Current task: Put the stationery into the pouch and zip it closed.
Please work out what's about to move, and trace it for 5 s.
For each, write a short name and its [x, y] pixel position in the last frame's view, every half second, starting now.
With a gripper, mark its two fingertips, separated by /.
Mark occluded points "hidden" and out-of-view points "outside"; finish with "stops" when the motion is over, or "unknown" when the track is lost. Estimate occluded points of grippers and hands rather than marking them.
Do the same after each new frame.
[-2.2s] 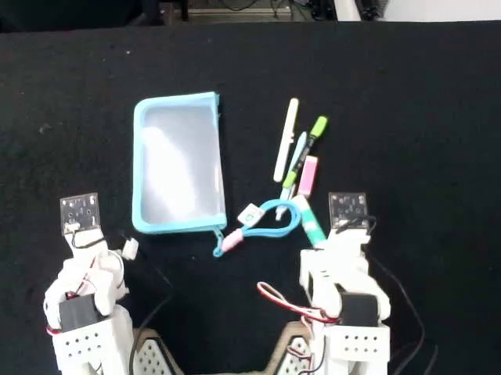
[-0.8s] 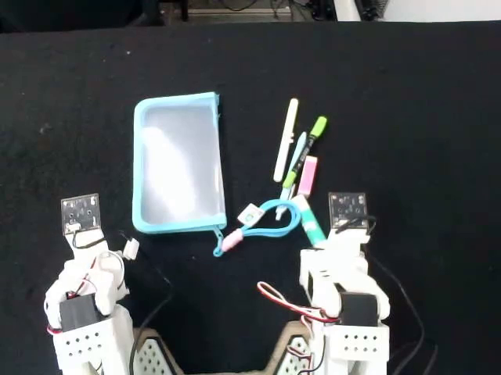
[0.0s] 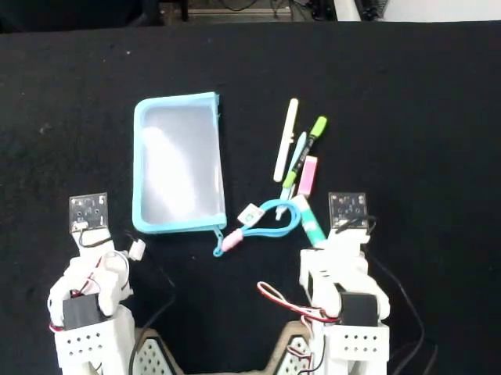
left gripper: [102, 242]/[110, 241] [113, 241]/[121, 241] [125, 241]/[133, 242] [113, 232]/[124, 232] [100, 224]/[114, 222] [90, 214]/[110, 212] [67, 190]/[90, 186] [74, 198]/[96, 197] [96, 209]/[116, 212] [119, 219]/[138, 225] [123, 220]/[143, 226]
right gripper: [332, 242]/[340, 242] [332, 242]/[340, 242] [332, 242]/[340, 242] [332, 242]/[340, 242] [332, 242]/[340, 242] [332, 242]/[340, 242] [332, 242]/[340, 242] [332, 242]/[340, 242] [328, 229]/[340, 227] [323, 213]/[341, 209] [314, 201]/[341, 190]

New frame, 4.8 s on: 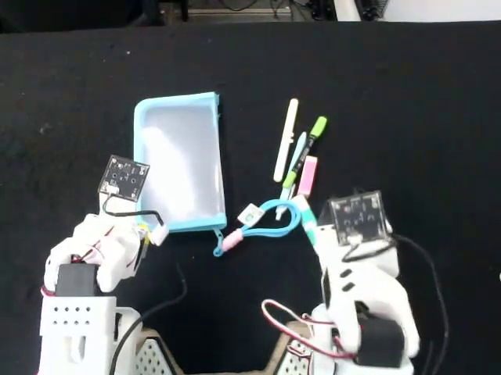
translucent blue zipper pouch: [179, 163] [179, 163] [179, 163] [179, 163] [179, 163] [189, 173] [186, 173] [178, 161] [175, 157] stops
left gripper: [124, 221]/[142, 227] [123, 220]/[144, 223] [103, 220]/[124, 218] [106, 224]/[132, 223] stops
right gripper: [331, 198]/[358, 190] [287, 205]/[315, 191] [225, 238]/[250, 216] [211, 241]/[244, 225] [218, 239]/[246, 225] [237, 240]/[254, 224] [230, 243]/[245, 229] [227, 231]/[244, 220] [231, 231]/[248, 213] [236, 241]/[245, 213] [237, 246]/[243, 219]

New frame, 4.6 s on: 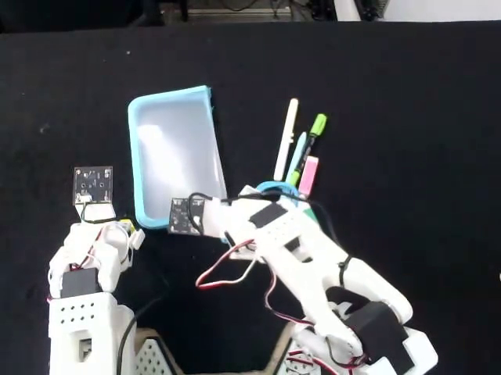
translucent blue zipper pouch: [175, 157] [176, 158] [177, 158] [178, 159] [178, 159] [182, 163] [186, 166] [189, 169] [189, 169] [191, 171] [192, 172]
right gripper: [236, 243]/[243, 213] [237, 247]/[242, 221] [238, 251]/[245, 227] [239, 253]/[254, 234] [222, 256]/[236, 234] [227, 251]/[240, 233] [232, 247]/[244, 232] [237, 244]/[247, 233] [238, 248]/[245, 241] [242, 247]/[248, 241] [243, 248]/[250, 242]

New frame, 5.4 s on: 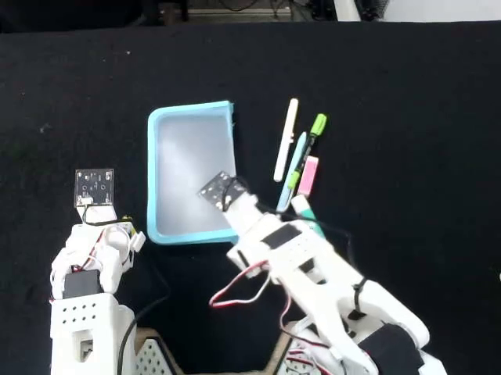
translucent blue zipper pouch: [193, 173] [182, 160] [172, 148] [154, 142] [147, 150] [142, 156] [143, 156] [143, 155] [143, 154] [135, 156] [175, 159]
left gripper: [107, 223]/[127, 217] [123, 207]/[143, 205] [139, 192]/[159, 194] [137, 189]/[157, 193] [108, 193]/[128, 195] [87, 198]/[111, 201] [124, 207]/[153, 223] [142, 207]/[170, 224] [146, 204]/[171, 220] [148, 199]/[156, 203] [136, 179]/[145, 181]
right gripper: [244, 248]/[250, 242] [228, 227]/[234, 221] [211, 205]/[217, 199] [180, 214]/[185, 208] [181, 221]/[186, 215] [182, 227]/[187, 220] [184, 228]/[188, 221] [184, 228]/[189, 221] [184, 228]/[189, 221] [184, 223]/[189, 216] [221, 209]/[229, 202]

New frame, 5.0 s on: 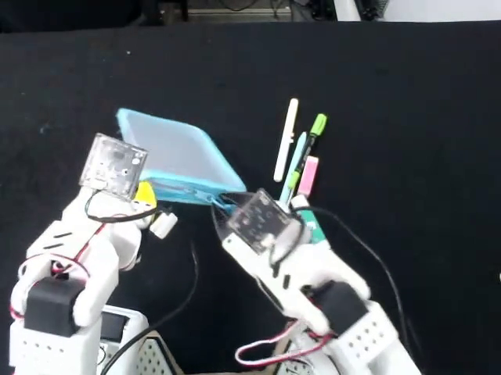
translucent blue zipper pouch: [175, 159] [175, 180] [180, 180] [185, 182] [184, 184] [179, 186] [177, 187] [177, 186] [177, 177] stops
left gripper: [136, 179]/[145, 181] [124, 184]/[132, 187] [136, 187]/[145, 190] [145, 191]/[153, 195] [141, 193]/[149, 196] [132, 191]/[140, 193] [125, 190]/[133, 192] [125, 190]/[133, 192] [122, 188]/[130, 191] [119, 198]/[127, 201] [122, 202]/[131, 204]
right gripper: [221, 209]/[229, 202] [222, 205]/[229, 198] [225, 210]/[230, 203] [225, 213]/[230, 206] [229, 215]/[235, 208] [237, 219]/[244, 210] [247, 223]/[266, 201] [301, 169]/[327, 159] [313, 167]/[338, 164] [306, 169]/[333, 168] [305, 167]/[329, 167]

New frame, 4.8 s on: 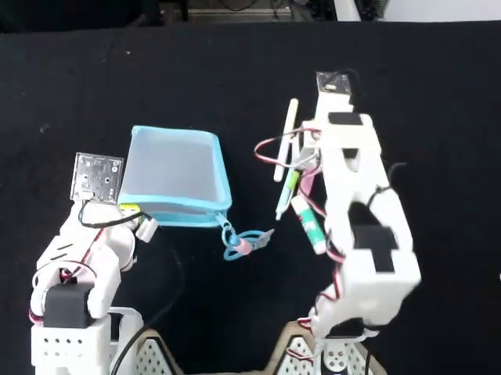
pink eraser: [308, 176] [314, 179] [322, 180] hidden hidden hidden hidden hidden hidden [312, 181] [227, 186]
left gripper: [122, 202]/[131, 204] [123, 202]/[132, 204] [124, 202]/[132, 205] [124, 202]/[132, 205] [124, 202]/[132, 205] [124, 202]/[132, 205] [124, 202]/[132, 205] [124, 202]/[132, 205] [124, 202]/[132, 205] [117, 195]/[125, 198] [124, 180]/[132, 182]
right gripper: [305, 165]/[331, 164] [306, 171]/[326, 172] [313, 172]/[330, 170] [394, 200]/[409, 198] [406, 210]/[421, 208] [400, 201]/[417, 198] [397, 202]/[415, 201] [401, 205]/[417, 206] [405, 207]/[422, 205] [317, 178]/[341, 167] [211, 182]/[230, 163]

